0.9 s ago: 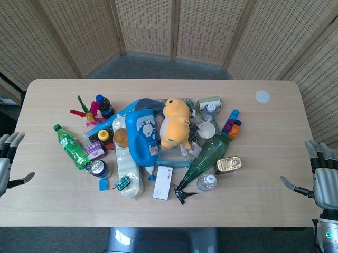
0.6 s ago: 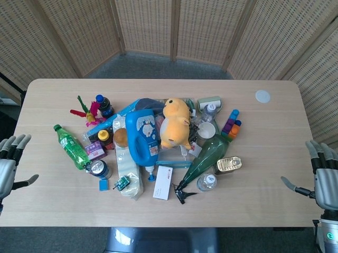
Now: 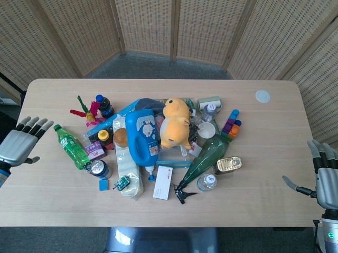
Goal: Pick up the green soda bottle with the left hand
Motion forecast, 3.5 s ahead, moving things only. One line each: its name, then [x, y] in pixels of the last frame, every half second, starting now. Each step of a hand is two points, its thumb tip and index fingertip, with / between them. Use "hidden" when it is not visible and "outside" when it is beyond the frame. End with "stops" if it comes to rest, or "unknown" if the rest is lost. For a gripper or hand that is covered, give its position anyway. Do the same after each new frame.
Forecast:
green soda bottle: [73, 149] [73, 149] [73, 149] [73, 149] [72, 151] [70, 153] [66, 141] [46, 109]
left robot hand: [39, 158]/[52, 122] [54, 156]/[71, 126] [62, 162]/[79, 137] [65, 163]/[81, 139] [67, 163]/[82, 142] [67, 160]/[81, 144] [63, 152]/[76, 131] [44, 125]/[58, 99]

